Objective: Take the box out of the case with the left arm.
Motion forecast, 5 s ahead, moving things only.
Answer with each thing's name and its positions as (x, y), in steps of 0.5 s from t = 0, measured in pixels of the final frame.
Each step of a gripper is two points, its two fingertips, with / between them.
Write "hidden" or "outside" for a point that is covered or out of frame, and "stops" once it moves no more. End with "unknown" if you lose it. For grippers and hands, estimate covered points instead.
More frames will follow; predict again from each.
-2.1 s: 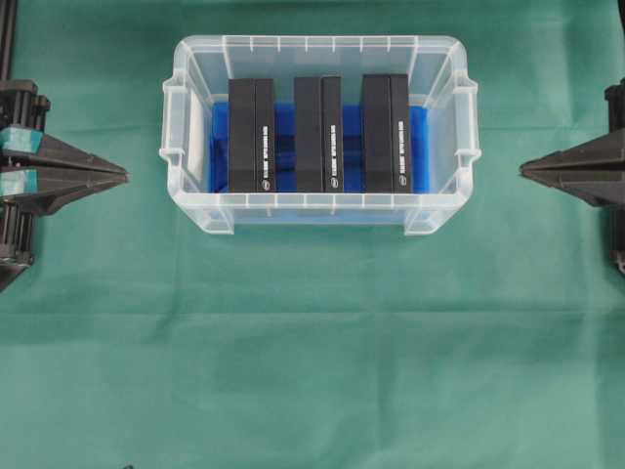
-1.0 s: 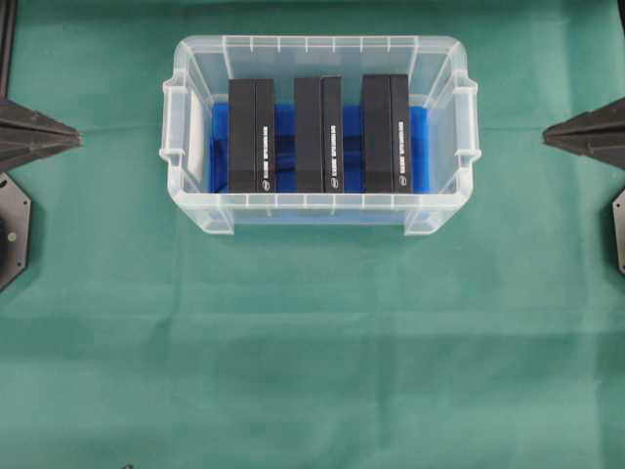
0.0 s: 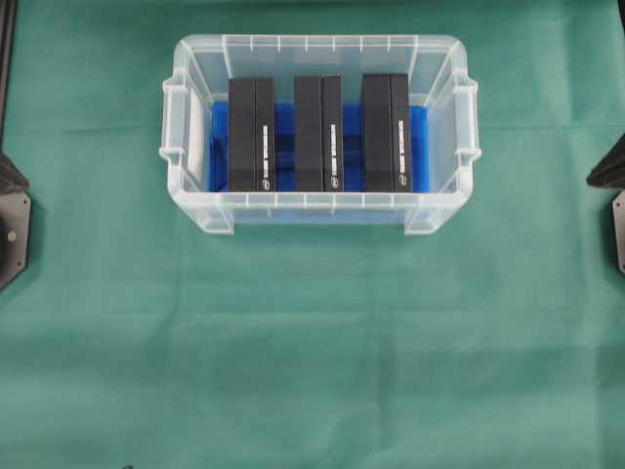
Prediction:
left gripper: (29, 187)/(29, 181) (23, 191)/(23, 187) outside outside outside (0, 122)/(2, 124) (0, 121)/(3, 123) (0, 119)/(16, 123) (0, 116)/(54, 122) (75, 110)/(172, 117) (167, 109)/(276, 115)
right gripper: (587, 178)/(587, 184) (589, 180)/(589, 185) (590, 177)/(590, 183) (590, 175)/(590, 181) (590, 172)/(590, 178) (589, 170)/(589, 176) (590, 170)/(590, 176) (590, 170)/(590, 176) (590, 169)/(590, 175) (590, 164)/(590, 170) (590, 160)/(590, 166)

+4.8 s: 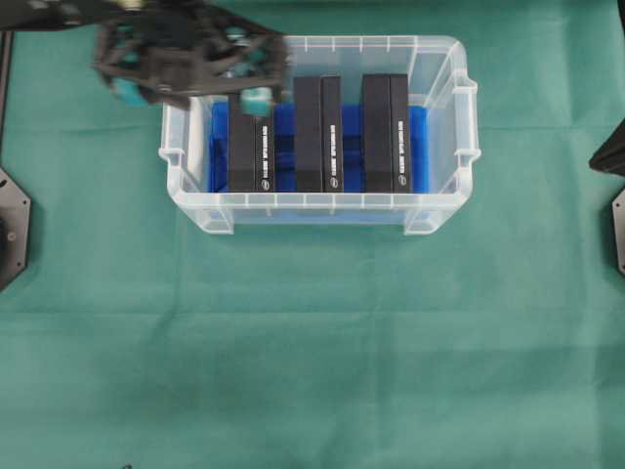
left gripper: (143, 106)/(254, 111) (199, 113)/(305, 120) (256, 120)/(357, 128) (257, 118)/(357, 126) (258, 117)/(358, 125) (258, 124)/(355, 129) (261, 130)/(354, 134) (264, 134)/(354, 137) (267, 135)/(356, 138) (271, 137)/(358, 139) (274, 144)/(350, 145)
right gripper: (590, 160)/(590, 166) (590, 160)/(590, 166) (590, 160)/(590, 166) (590, 160)/(590, 166) (590, 160)/(590, 166) (590, 160)/(590, 166) (588, 161)/(588, 167) (581, 162)/(581, 168) (577, 162)/(577, 168) stops

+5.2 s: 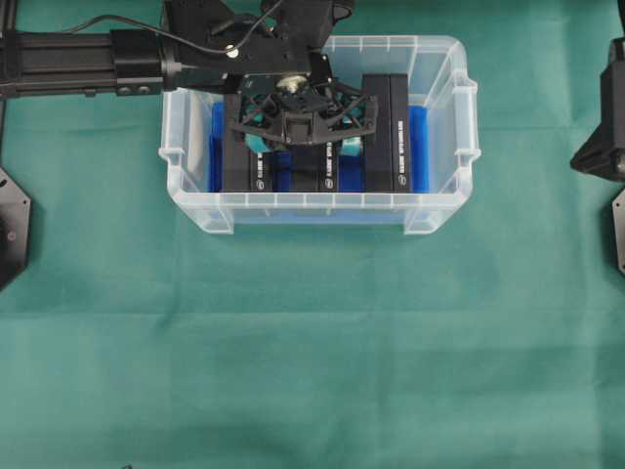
black RealSense box: (314, 137) (309, 135) (310, 125) (308, 104) (301, 91) (299, 92) (298, 90) (297, 90) (297, 91) (304, 150) (301, 265)
left gripper: (275, 147)/(346, 149) (281, 142)/(338, 144) (279, 123)/(341, 126) (273, 94)/(343, 97) (264, 79)/(337, 82) (262, 81)/(335, 84) (261, 79)/(334, 82) (260, 79)/(334, 81) (260, 80)/(333, 83) (267, 139)/(342, 143) (264, 265)/(338, 271)

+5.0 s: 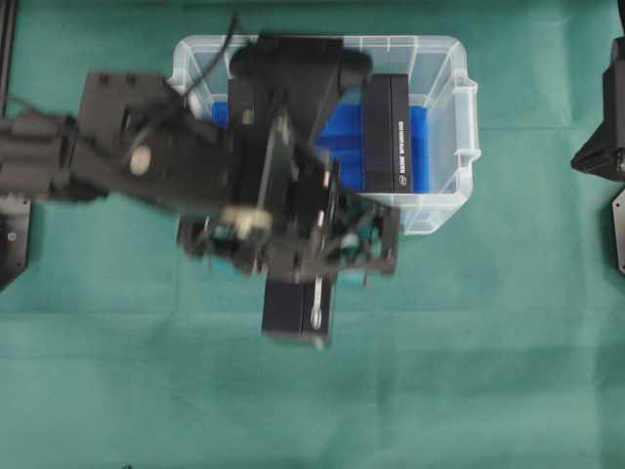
black RealSense box: (301, 265) (290, 299) (295, 313) (298, 320) (295, 315) (299, 307) (301, 311) stops
left gripper: (264, 265)/(338, 271) (253, 309)/(328, 316) (260, 323)/(332, 329) (266, 329)/(330, 335) (265, 324)/(325, 329) (270, 316)/(328, 321) (260, 323)/(330, 328) (243, 328)/(332, 333) (234, 326)/(329, 331) (228, 323)/(328, 328) (161, 330)/(266, 337)

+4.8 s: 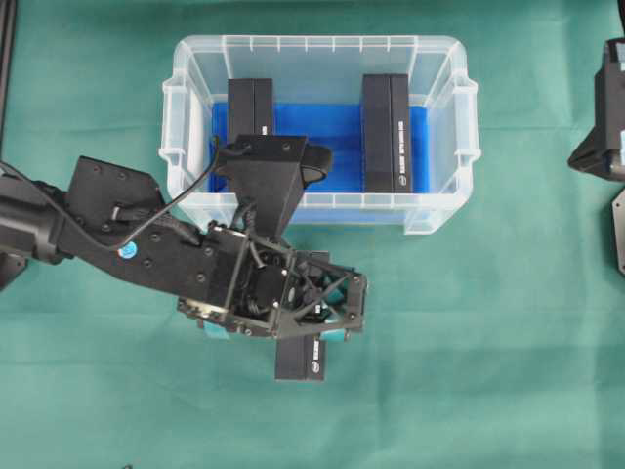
left gripper: (228, 323)/(329, 329) (84, 337)/(192, 346) (1, 320)/(85, 326) (0, 213)/(69, 220) (0, 145)/(61, 151) (0, 134)/(63, 140) (0, 123)/(65, 130) (15, 120)/(101, 126) (53, 115)/(156, 120) (169, 112)/(267, 119) (183, 115)/(281, 122)
right gripper: (568, 159)/(568, 165) (569, 156)/(569, 162) (570, 155)/(570, 161) (572, 156)/(572, 162) (574, 156)/(574, 162) (575, 156)/(575, 162) (576, 156)/(576, 162) (577, 156)/(577, 162) (578, 156)/(578, 162) (595, 155)/(595, 161) (600, 154)/(600, 159)

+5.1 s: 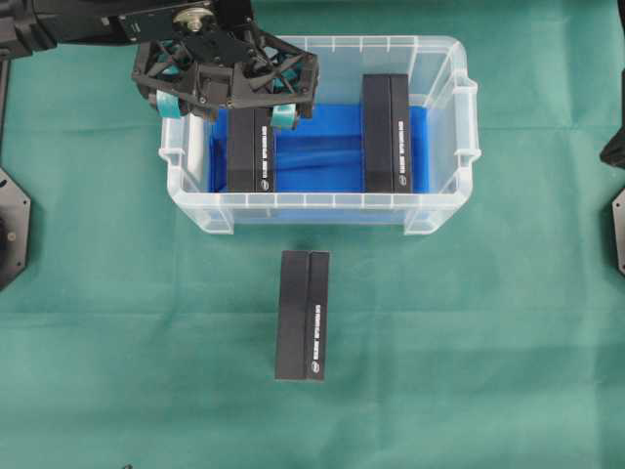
black RealSense box: (251, 138) (251, 138) (251, 138) (251, 138) (251, 138) (251, 138) (251, 138) (252, 137) (253, 136) (256, 134) (245, 117)
left gripper: (183, 115)/(280, 123) (183, 117)/(280, 124) (183, 119)/(280, 125) (184, 120)/(279, 126) (191, 132)/(282, 137) (198, 143)/(284, 147) (205, 155)/(286, 158) (218, 153)/(282, 154) (225, 152)/(280, 152) (226, 146)/(283, 146) (212, 118)/(274, 118)

